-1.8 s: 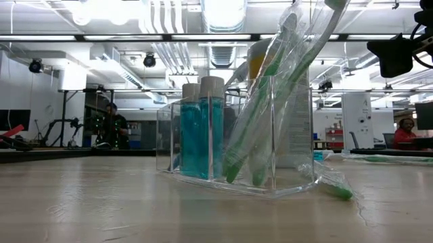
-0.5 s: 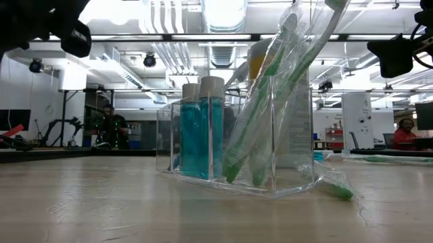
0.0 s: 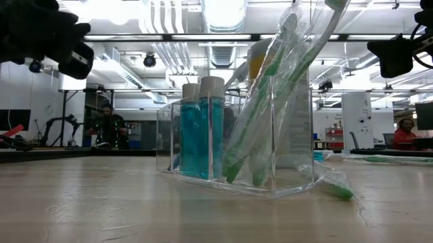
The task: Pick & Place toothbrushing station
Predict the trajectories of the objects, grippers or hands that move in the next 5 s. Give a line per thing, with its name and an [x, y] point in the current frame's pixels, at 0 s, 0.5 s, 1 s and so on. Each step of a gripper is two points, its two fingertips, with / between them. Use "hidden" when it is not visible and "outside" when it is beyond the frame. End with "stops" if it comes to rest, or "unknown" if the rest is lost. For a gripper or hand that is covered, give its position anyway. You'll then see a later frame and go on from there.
white bottle with yellow band: [279, 105] [279, 105] [279, 105] [279, 105] [279, 105] [279, 105] [278, 105] [274, 105] [259, 108] [237, 113] [222, 116]
robot's right gripper: [414, 17]/[368, 45] [414, 17]/[368, 45] [414, 17]/[368, 45] [399, 28]/[362, 47] [362, 44]/[349, 64] [343, 59]/[338, 75] [309, 77]/[316, 94] [292, 90]/[302, 106] [274, 98]/[286, 112] [246, 111]/[258, 123] [223, 118]/[237, 130]

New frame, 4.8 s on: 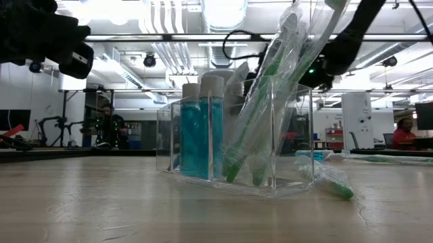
white bottle with yellow band: [224, 115] [218, 117] [214, 118] stops
robot's right gripper: [229, 115]/[243, 126] [221, 119]/[234, 130] [243, 98]/[257, 109] [290, 84]/[307, 90] [303, 86]/[319, 88] [295, 81]/[310, 83] [299, 87]/[313, 87] [320, 100]/[334, 99] [331, 118]/[346, 115] [336, 137]/[350, 132] [336, 137]/[350, 133]

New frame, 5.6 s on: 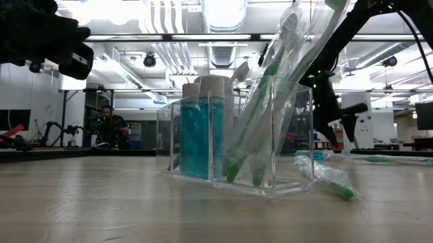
robot's right gripper: [338, 149]/[352, 144] [344, 160]/[356, 154] [343, 157]/[353, 153] [339, 143]/[348, 140] [337, 143]/[346, 141] [329, 136]/[338, 133] [321, 119]/[330, 118] [325, 119]/[333, 119] [337, 129]/[345, 128] [346, 142]/[352, 141] [350, 143]/[355, 143]

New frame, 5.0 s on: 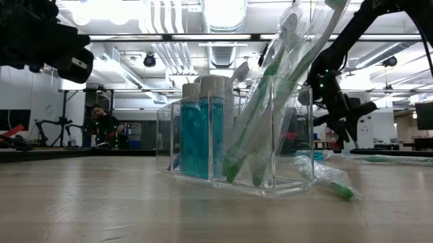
robot's right gripper: [350, 143]/[355, 143] [350, 148]/[355, 147] [345, 154]/[351, 153] [348, 151]/[353, 151] [351, 149]/[357, 149] [349, 156]/[354, 155] [348, 153]/[353, 153] [369, 147]/[375, 145] [377, 154]/[383, 152] [369, 158]/[375, 156] [392, 150]/[398, 147]

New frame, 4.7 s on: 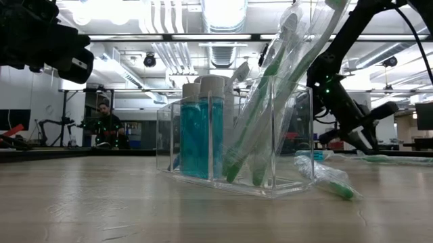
robot's right gripper: [374, 156]/[381, 154] [392, 154]/[398, 151] [386, 162]/[392, 159] [377, 162]/[383, 159] [314, 152]/[320, 152] [298, 132]/[303, 132] [309, 127]/[310, 126] [309, 128]/[310, 127] stops

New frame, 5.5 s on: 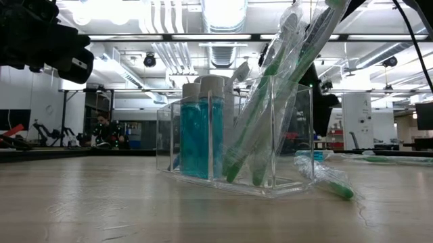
robot's right gripper: [324, 137]/[320, 136] [318, 144]/[314, 143] [322, 150]/[318, 149] [328, 160]/[325, 159] [322, 158]/[321, 157] [321, 156]/[321, 156] [304, 135]/[304, 135] [292, 108]/[292, 108] [286, 95]/[286, 95] [279, 127]/[279, 127] [282, 130]/[282, 130]

